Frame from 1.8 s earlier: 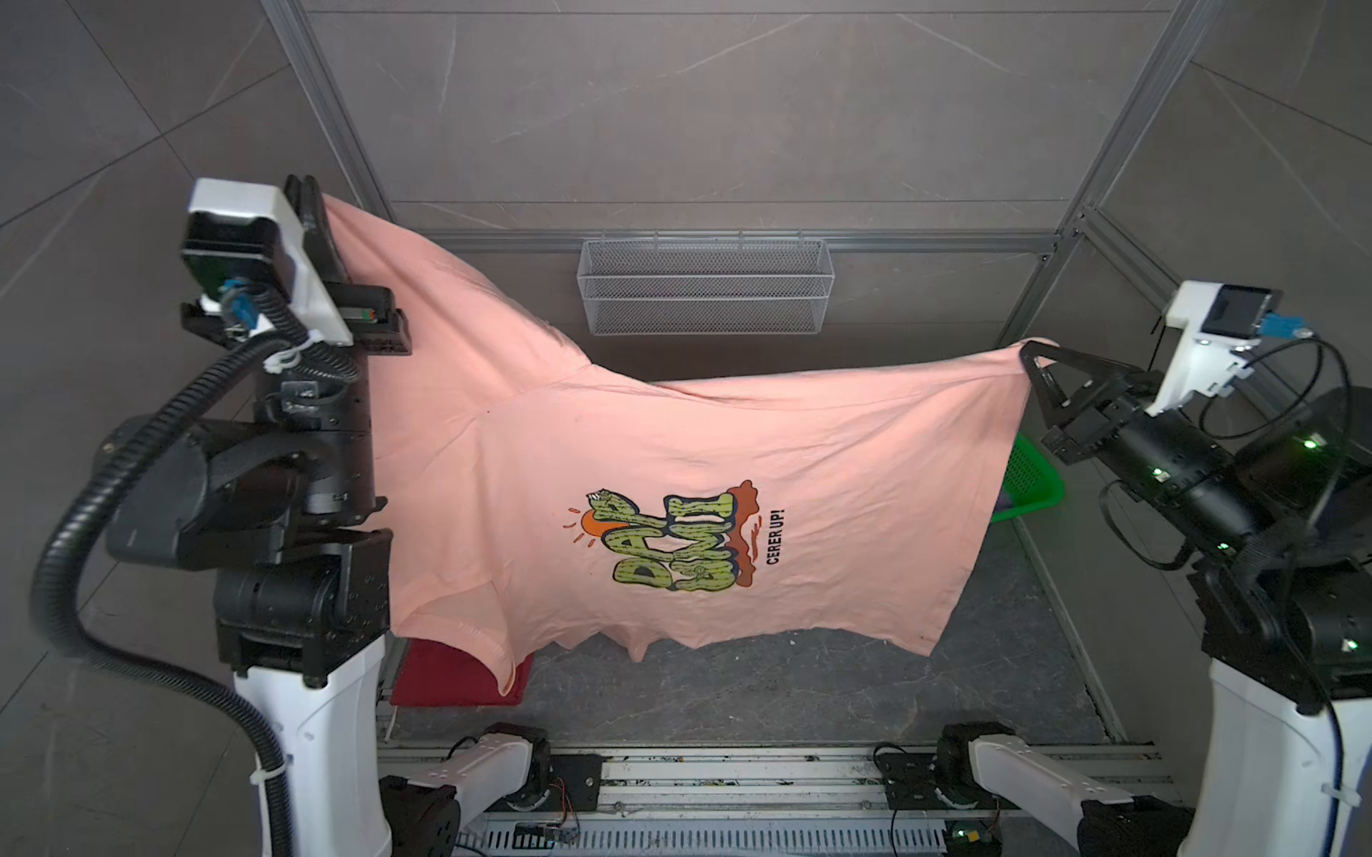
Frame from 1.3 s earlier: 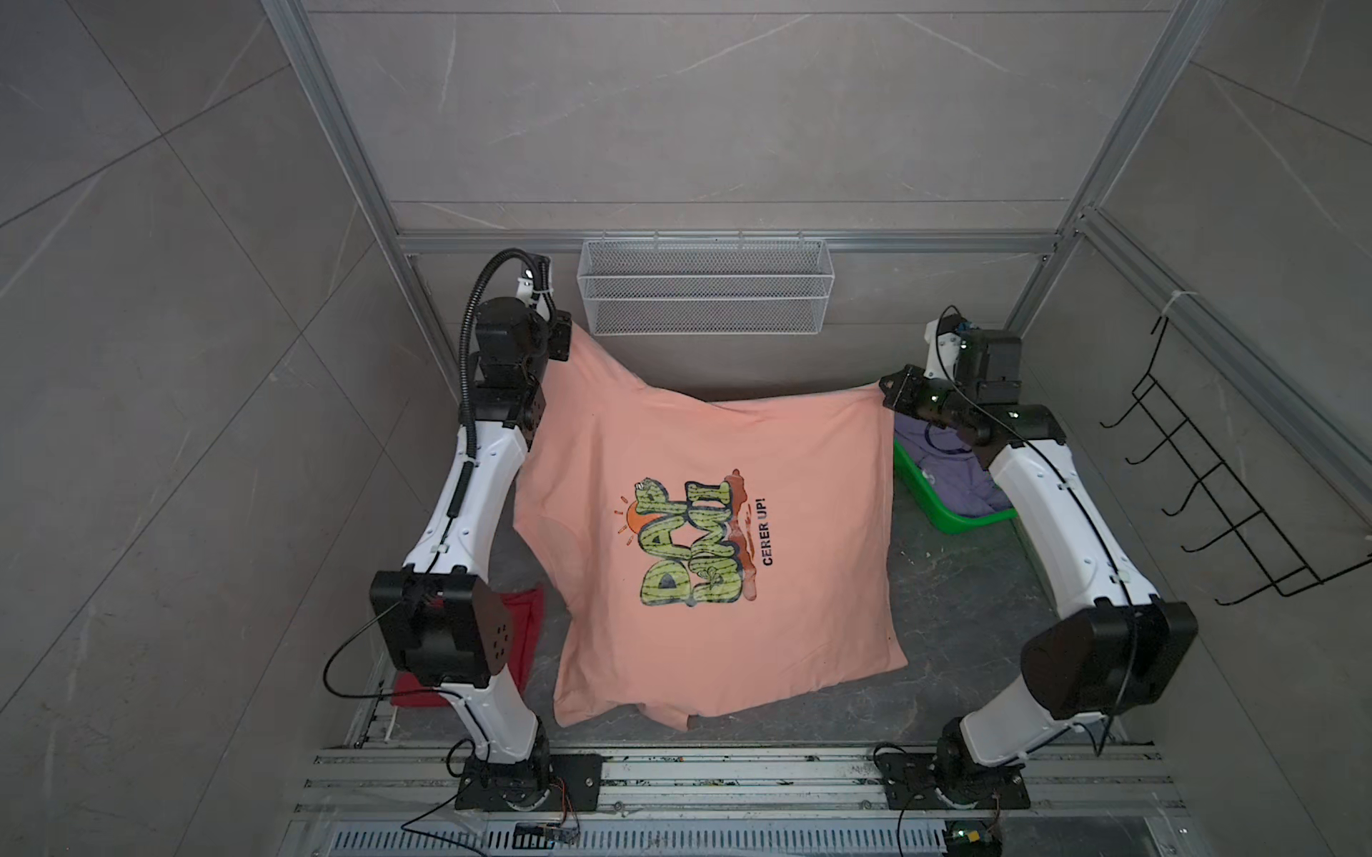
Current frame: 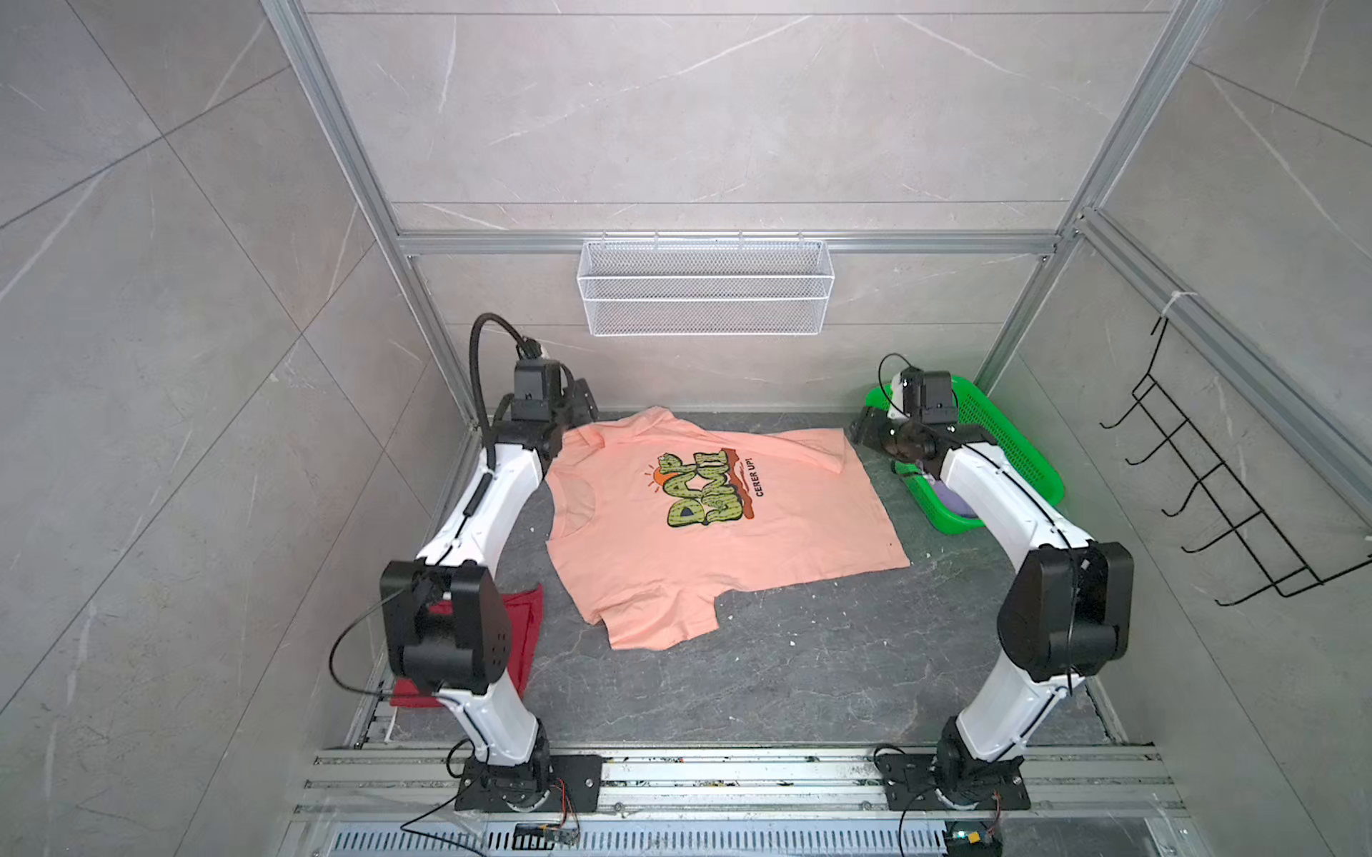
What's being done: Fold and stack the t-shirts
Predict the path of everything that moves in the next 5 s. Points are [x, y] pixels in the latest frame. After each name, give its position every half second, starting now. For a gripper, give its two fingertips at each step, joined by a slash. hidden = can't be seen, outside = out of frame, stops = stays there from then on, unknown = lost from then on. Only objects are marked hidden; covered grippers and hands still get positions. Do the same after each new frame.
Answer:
peach printed t-shirt: [703, 516] [703, 516] [705, 518] [709, 523] [705, 523] [705, 523] [705, 523] [720, 511] [756, 483] [697, 497] [720, 473]
left gripper: [572, 416]/[596, 416] [640, 539]/[651, 552] [622, 558]/[635, 573] [597, 536]/[610, 552] [581, 538]/[596, 555] [590, 606]/[608, 627] [600, 610]/[612, 625] [568, 567]/[573, 570] [470, 453]/[479, 453] [379, 281]/[394, 283] [514, 268]/[523, 270]
right gripper: [857, 426]/[851, 441] [850, 493]/[841, 510] [846, 515]/[835, 532] [855, 535]/[843, 552] [875, 538]/[864, 557] [891, 554]/[878, 574] [886, 565]/[877, 580] [922, 518]/[916, 527] [1023, 373]/[1016, 381] [1076, 261]/[1068, 272] [941, 261]/[937, 268]

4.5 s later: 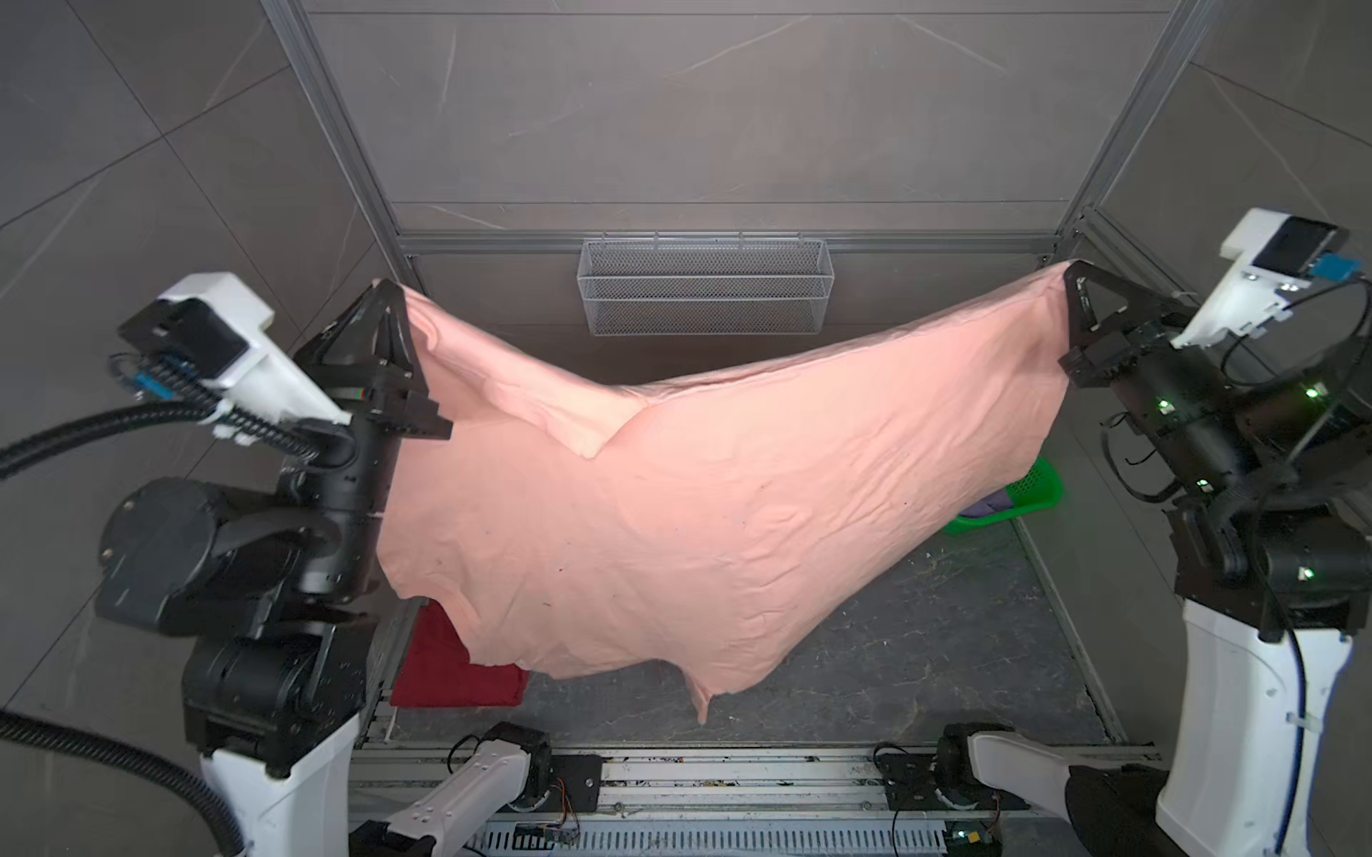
peach printed t-shirt: [697, 497] [720, 473] [697, 343] [682, 476] [688, 525] [693, 526] [697, 532] [697, 533] [698, 534] [700, 544] [703, 564]
left gripper: [379, 281]/[394, 283] [514, 268]/[523, 270] [450, 272]/[457, 274] [545, 557]/[551, 563] [568, 626]/[575, 632] [562, 619]/[570, 629] [559, 609]/[575, 633] [585, 568]/[603, 584] [619, 571]/[634, 588] [614, 592]/[629, 610] [611, 617]/[626, 634]
right gripper: [1076, 261]/[1068, 272] [941, 261]/[937, 268] [956, 272]/[952, 279] [885, 506]/[881, 512] [881, 568]/[877, 574] [890, 570]/[885, 580] [898, 553]/[890, 573] [852, 509]/[844, 526] [825, 516]/[815, 533] [840, 543]/[830, 561] [860, 573]/[851, 592]

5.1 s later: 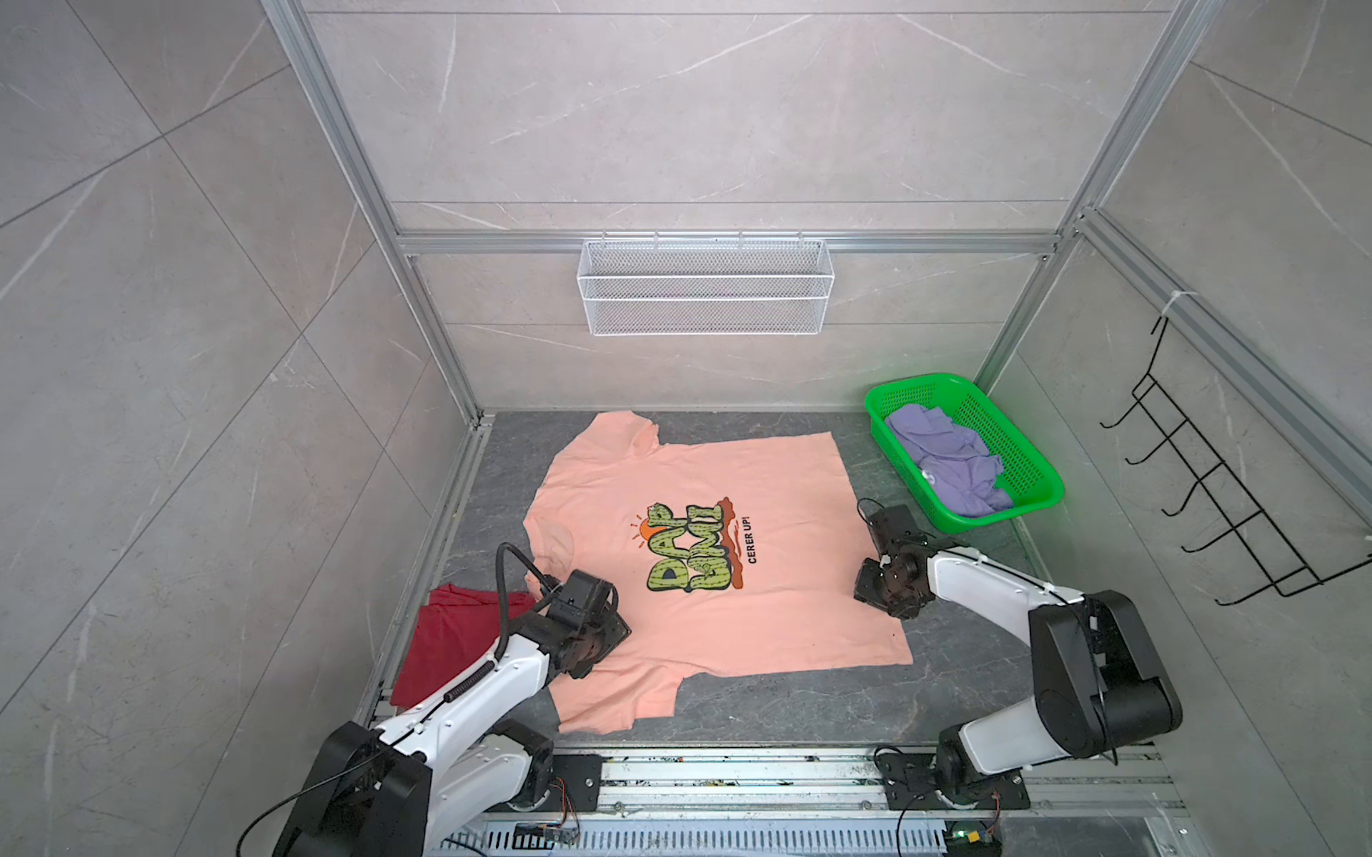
left gripper: [611, 621]/[626, 638] [617, 540]/[635, 551] [591, 466]/[613, 469] [566, 434]/[587, 434] [577, 438]/[599, 438] [587, 443]/[608, 441] [592, 443]/[606, 440] [598, 443]/[605, 441] [596, 444]/[603, 442] [594, 446]/[600, 443] [580, 444]/[586, 442]
right gripper: [864, 578]/[855, 598] [845, 514]/[835, 532] [818, 458]/[808, 474] [810, 426]/[802, 441] [806, 423]/[797, 437] [806, 423]/[797, 438] [809, 424]/[802, 437] [810, 431]/[804, 439] [812, 433]/[807, 438] [816, 431]/[812, 435] [828, 432]/[825, 437]

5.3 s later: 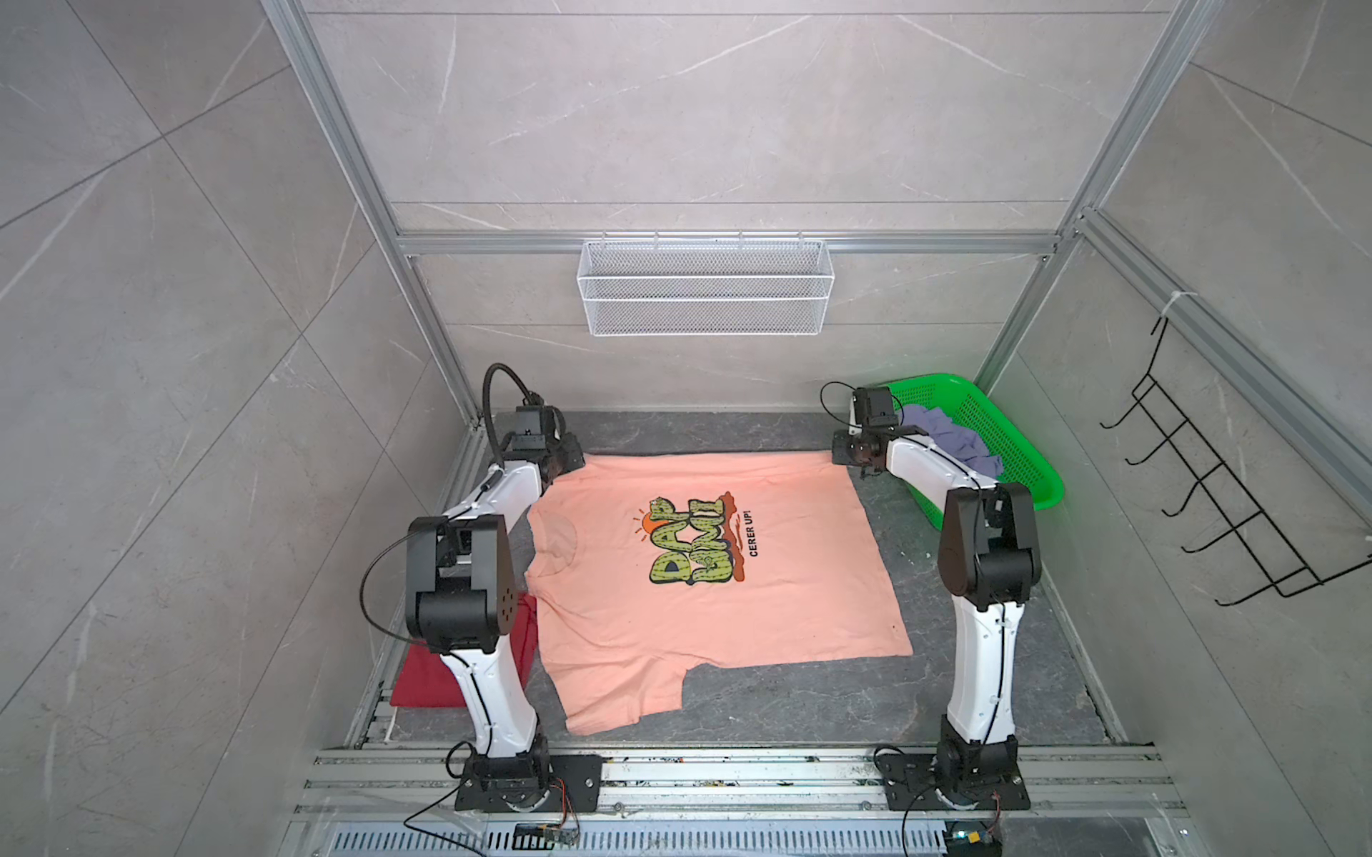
left gripper: [575, 465]/[581, 463] [583, 518]/[590, 516] [583, 524]/[590, 522] [580, 527]/[586, 524] [582, 534]/[590, 531] [577, 534]/[588, 530] [567, 520]/[583, 515] [557, 506]/[578, 500] [555, 510]/[575, 502] [562, 504]/[573, 499] [567, 496]/[574, 492]
right gripper: [836, 454]/[834, 461] [840, 478]/[836, 484] [840, 480]/[836, 486] [842, 480]/[838, 486] [846, 486]/[842, 495] [848, 489]/[844, 504] [834, 490]/[828, 506] [820, 490]/[812, 507] stops

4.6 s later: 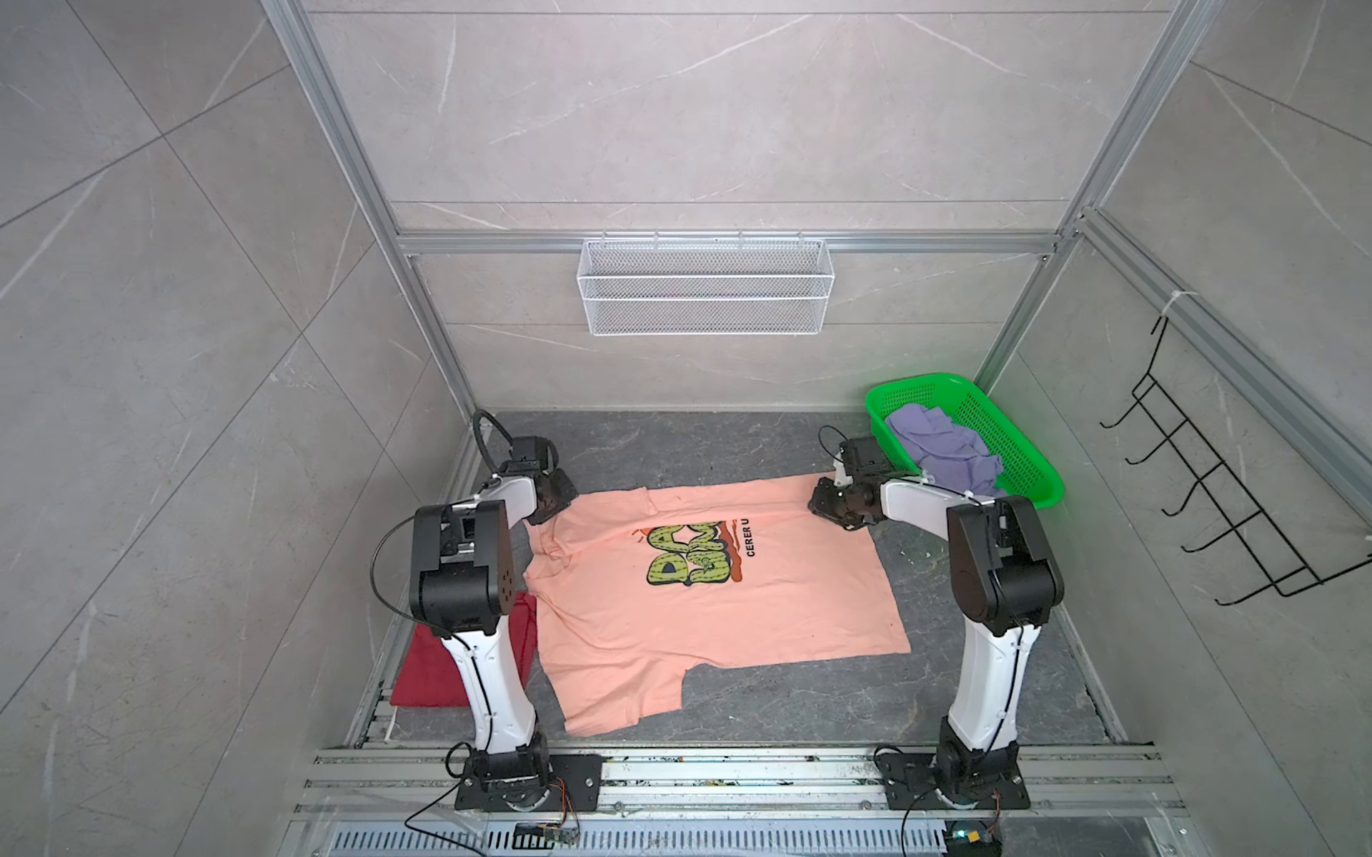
left gripper: [564, 501]/[572, 497] [568, 495]/[575, 491] [590, 536]/[596, 533] [605, 585]/[611, 585] [593, 600]/[599, 600] [591, 597]/[598, 599] [588, 588]/[598, 593] [588, 566]/[605, 576] [609, 563]/[626, 578] [606, 563]/[622, 578] [582, 540]/[600, 541]

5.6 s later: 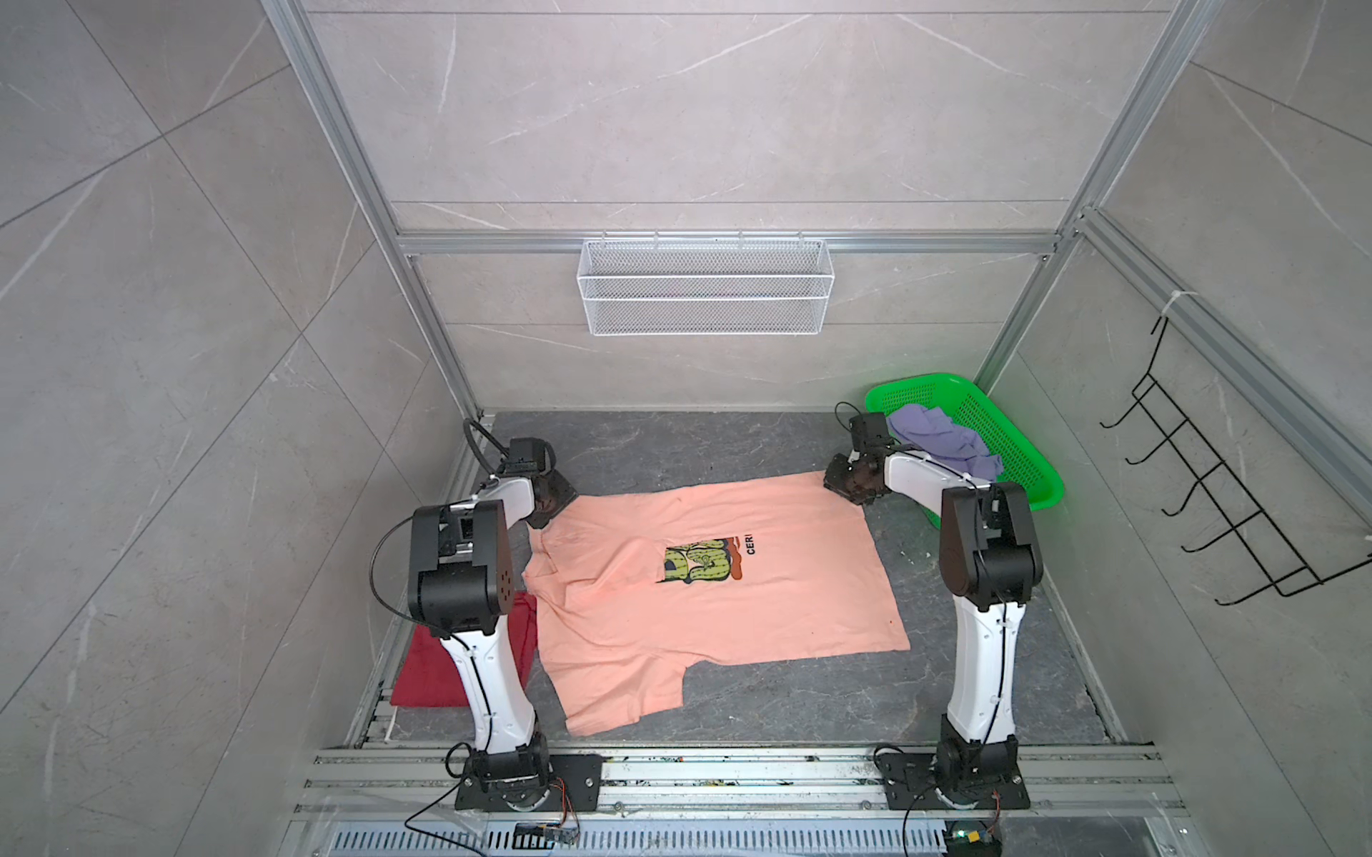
peach printed t-shirt: [703, 587] [705, 586] [705, 585] [703, 584] [701, 583] [701, 583] [700, 579] [697, 556] [693, 537] [690, 525] [690, 525]
left gripper: [553, 512]/[575, 497] [558, 501]/[578, 486] [562, 496]/[581, 482] [552, 497]/[570, 483] [545, 497]/[564, 482] [550, 497]/[569, 482] [566, 501]/[583, 486] [582, 467]/[591, 461] [580, 455]/[592, 446] [580, 461]/[596, 453] [594, 495]/[611, 508]
right gripper: [832, 469]/[823, 484] [839, 455]/[829, 472] [840, 451]/[829, 468] [846, 451]/[835, 467] [841, 445]/[830, 461] [824, 440]/[814, 457] [814, 447]/[804, 460] [822, 446]/[818, 452] [821, 428]/[815, 438] [815, 430]/[807, 443] [810, 478]/[800, 495]

